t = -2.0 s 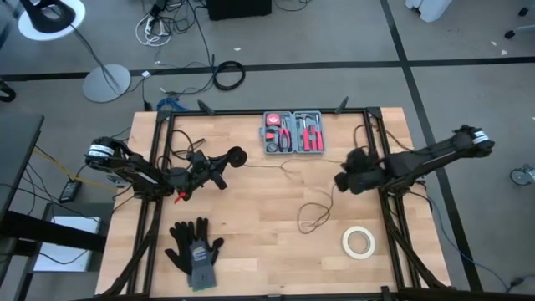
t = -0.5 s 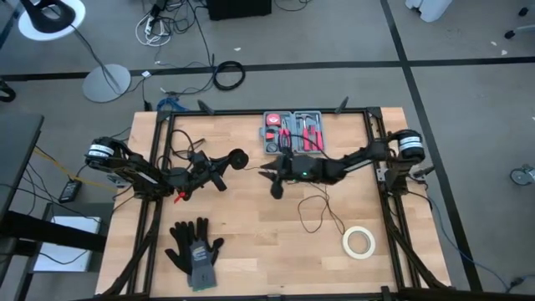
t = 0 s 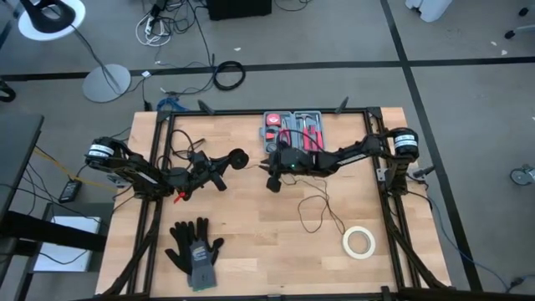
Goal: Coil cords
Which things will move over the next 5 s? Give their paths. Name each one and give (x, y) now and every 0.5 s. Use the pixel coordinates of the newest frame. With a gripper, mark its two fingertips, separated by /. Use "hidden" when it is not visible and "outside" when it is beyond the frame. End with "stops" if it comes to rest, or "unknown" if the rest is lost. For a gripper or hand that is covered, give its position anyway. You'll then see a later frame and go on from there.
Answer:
robot's right gripper: (260, 167)/(261, 163) (264, 151)/(264, 151) (241, 164)/(241, 164) (244, 178)/(244, 178) (259, 191)/(260, 189) (315, 189)/(315, 189) (333, 176)/(334, 175) (304, 180)/(307, 174) (266, 187)/(268, 181) (255, 186)/(256, 182) (263, 170)/(263, 170)

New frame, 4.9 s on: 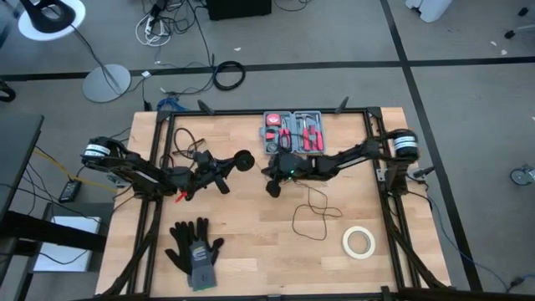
thin brown cord: (307, 201) (305, 200) (305, 200) (306, 201) (306, 199) (305, 199) (306, 204) (304, 207) (301, 206) (299, 204) (296, 205)
robot's right gripper: (262, 172)/(262, 172) (262, 167)/(262, 167) (266, 165)/(266, 165) (277, 171)/(277, 171) (279, 163)/(279, 163) (263, 160)/(263, 160) (241, 173)/(241, 173) (251, 177)/(251, 177) (268, 193)/(269, 192) (310, 186)/(310, 186) (310, 169)/(311, 168)

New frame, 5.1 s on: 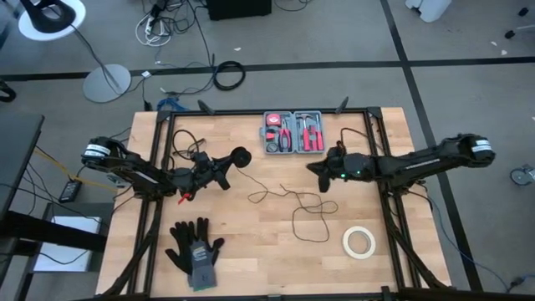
thin brown cord: (296, 205) (296, 205) (296, 205) (299, 203) (302, 199) (299, 198) (296, 196) (298, 193) stops
robot's right gripper: (306, 166)/(306, 165) (272, 182)/(272, 179) (255, 185)/(257, 181) (263, 178)/(263, 178) (267, 152)/(267, 152) (238, 170)/(238, 170) (261, 178)/(261, 177) (310, 177)/(310, 177) (310, 176)/(312, 172) (278, 178)/(280, 173) (264, 175)/(265, 171)

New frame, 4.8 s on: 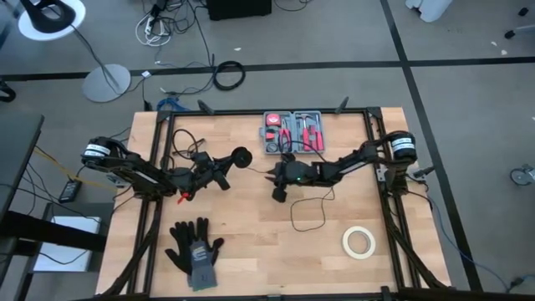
black spool: (242, 157) (242, 157) (242, 161) (245, 163) (248, 163) (248, 161) (246, 161) (251, 160) (259, 155) (261, 153) (262, 151)
robot's left gripper: (235, 156)/(235, 156) (235, 156)/(235, 156) (236, 159)/(236, 159) (239, 162)/(239, 162) (242, 161)/(242, 161) (242, 157)/(242, 157) (241, 158)/(241, 158) (245, 164)/(245, 164) (255, 155)/(255, 155) (255, 152)/(255, 152) (255, 151)/(255, 151)
robot's right gripper: (265, 177)/(267, 173) (269, 174)/(269, 173) (277, 161)/(277, 160) (267, 145)/(267, 145) (250, 147)/(250, 147) (242, 168)/(242, 168) (259, 173)/(259, 173) (273, 177)/(273, 177) (291, 177)/(292, 175) (310, 178)/(311, 175) (297, 157)/(298, 154)

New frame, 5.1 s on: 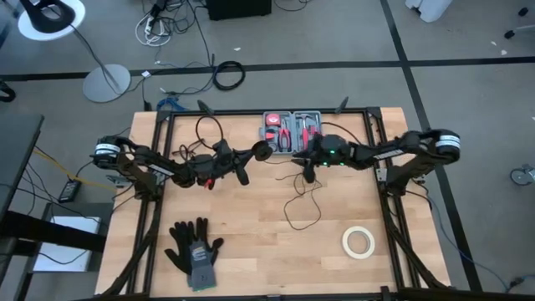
robot's right gripper: (291, 160)/(293, 156) (286, 166)/(286, 162) (287, 168)/(288, 165) (289, 156)/(289, 156) (271, 145)/(271, 145) (257, 168)/(257, 167) (272, 167)/(272, 167) (282, 167)/(282, 167) (262, 184)/(262, 184) (276, 146)/(276, 146) (298, 170)/(299, 170)

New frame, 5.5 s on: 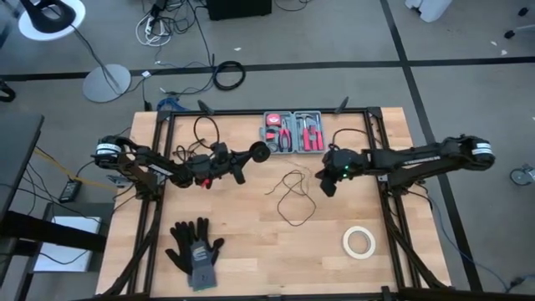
robot's right gripper: (315, 176)/(315, 175) (304, 161)/(305, 158) (286, 163)/(287, 160) (286, 166)/(286, 163) (286, 163)/(287, 160) (288, 161)/(288, 160) (287, 160)/(289, 156) (288, 161)/(288, 160) (286, 149)/(286, 149) (262, 147)/(262, 147) (290, 145)/(290, 145)

